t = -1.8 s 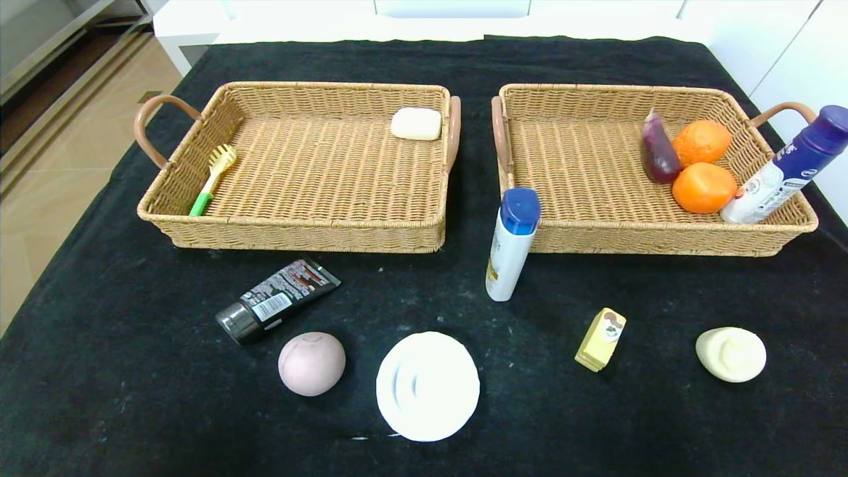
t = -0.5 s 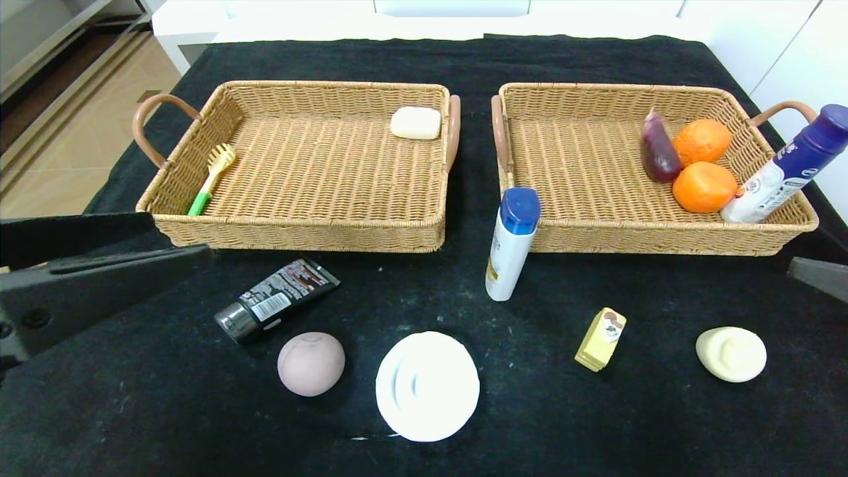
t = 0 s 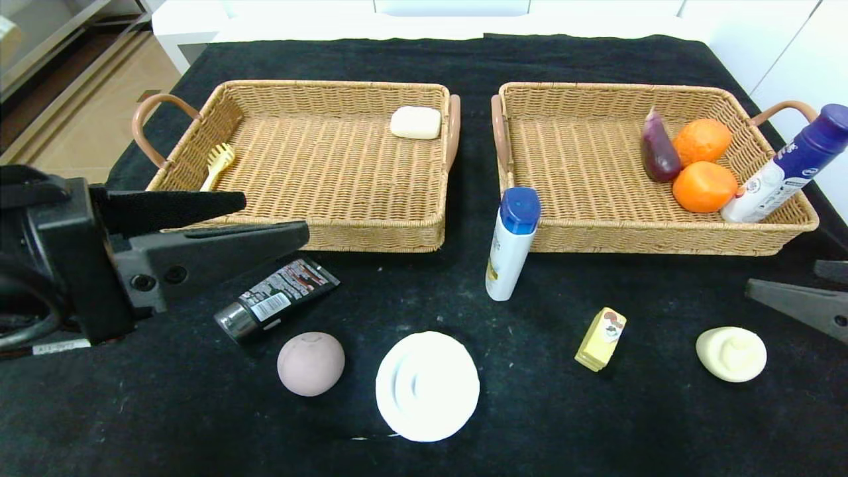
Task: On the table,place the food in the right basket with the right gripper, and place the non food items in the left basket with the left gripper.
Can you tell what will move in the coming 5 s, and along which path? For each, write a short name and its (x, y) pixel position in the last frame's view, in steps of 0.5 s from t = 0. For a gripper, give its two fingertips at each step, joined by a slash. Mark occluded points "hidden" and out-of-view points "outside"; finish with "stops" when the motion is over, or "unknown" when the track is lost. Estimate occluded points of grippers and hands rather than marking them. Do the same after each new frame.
cream round bun: (730, 354) (730, 354) (730, 354) (730, 354) (730, 354) (730, 354) (730, 354) (731, 354) (731, 354) (740, 338) (767, 282)
robot's right gripper: (756, 287)/(822, 268) (753, 289)/(822, 271) (744, 333)/(820, 316) (719, 348)/(794, 336) (704, 354)/(778, 344) (696, 357)/(771, 350) (703, 358)/(756, 354) (726, 356)/(732, 355) (726, 357)/(731, 356) (733, 342)/(739, 341) (757, 286)/(763, 285)

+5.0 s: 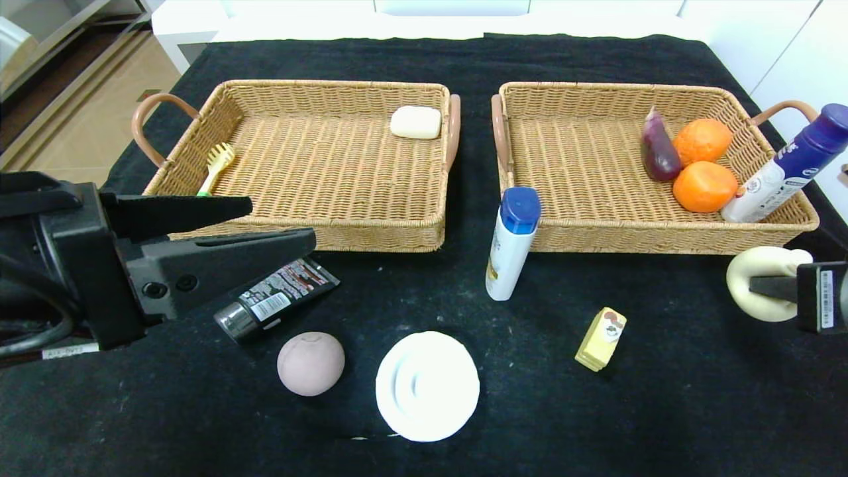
cream round bun: (767, 282) (757, 212) (734, 153) (680, 133) (650, 143) (620, 153) (601, 160) (594, 164) (586, 168) stops
robot's right gripper: (757, 286)/(763, 285) (766, 203)/(772, 203) (722, 155)/(728, 155) (670, 130)/(675, 129) (628, 128)/(633, 128) (608, 142)/(620, 141) (591, 146)/(632, 145) (586, 151)/(639, 149) (601, 163)/(664, 159) (622, 201)/(698, 192) (620, 258)/(702, 251)

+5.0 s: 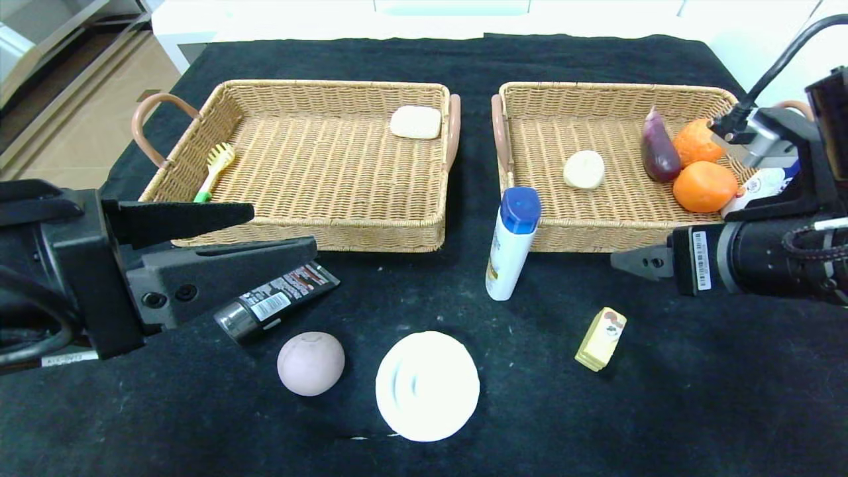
yellow cake slice: (600, 339) (600, 339) (600, 339) (600, 339) (600, 339) (602, 339) (603, 338) (613, 324) (638, 281) (663, 238) (677, 167)
robot's right gripper: (620, 258)/(702, 251) (593, 311)/(675, 303) (568, 341)/(648, 337) (561, 345)/(640, 344) (574, 348)/(620, 348) (588, 349)/(607, 349) (589, 350)/(606, 350) (602, 347)/(619, 346) (628, 318)/(646, 316) (645, 268)/(662, 267) (663, 178)/(679, 177)

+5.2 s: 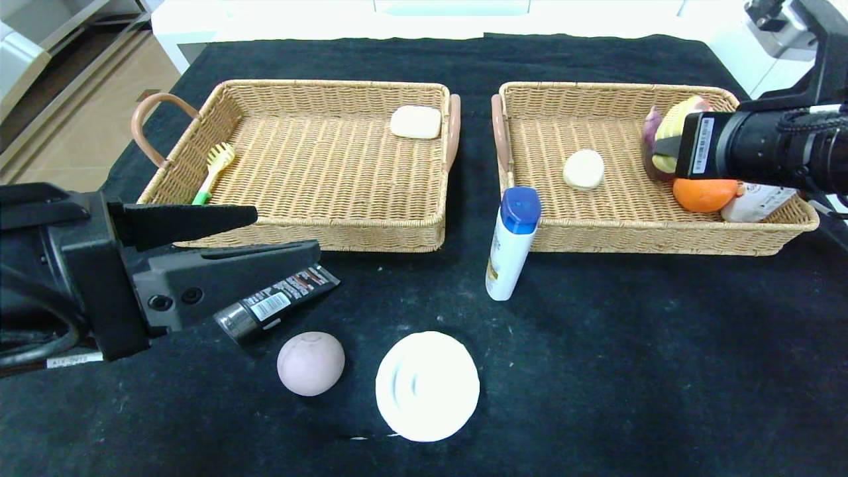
yellow cake slice: (680, 133) (666, 122) (653, 111) (640, 105) (604, 144) (592, 138) stops
robot's left gripper: (252, 216)/(307, 251) (252, 216)/(307, 251) (253, 216)/(307, 252) (253, 217)/(307, 252) (252, 216)/(307, 251) (251, 216)/(306, 251) (251, 217)/(306, 253) (254, 219)/(309, 254) (264, 226)/(320, 261) (269, 232)/(325, 267) (280, 236)/(342, 274)
robot's right gripper: (662, 150)/(678, 150) (658, 109)/(673, 110) (639, 106)/(652, 108) (626, 115)/(638, 116) (612, 117)/(654, 120) (605, 126)/(660, 128) (624, 133)/(684, 127) (663, 175)/(721, 157) (685, 210)/(741, 187) (682, 219)/(738, 196) (679, 223)/(734, 201)

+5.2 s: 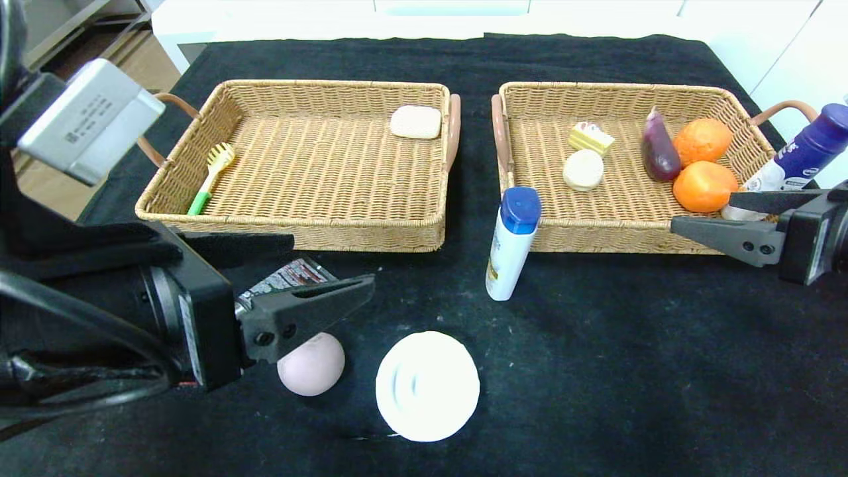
robot's left gripper: (288, 242)/(361, 283) (333, 282)/(417, 333) (390, 271)/(480, 313) (430, 270)/(522, 306) (451, 261)/(543, 286) (460, 254)/(549, 273) (461, 240)/(548, 255) (464, 233)/(548, 248) (469, 223)/(551, 240) (467, 216)/(548, 235) (467, 210)/(548, 229)

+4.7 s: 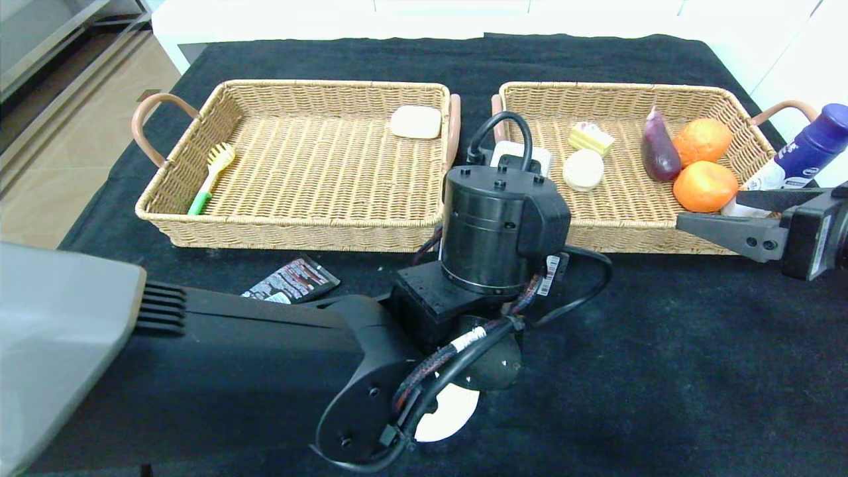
white bottle with blue cap: hidden hidden hidden hidden hidden hidden hidden (453, 111) (385, 85) (321, 71) (270, 72)
robot's left gripper: (467, 215)/(547, 235) (468, 212)/(548, 230) (483, 215)/(533, 227) (493, 219)/(522, 226) (493, 218)/(522, 225) (487, 191)/(517, 199) (478, 151)/(511, 158) (451, 106)/(486, 113) (388, 76)/(423, 82) (319, 56)/(351, 62) (280, 65)/(308, 72)

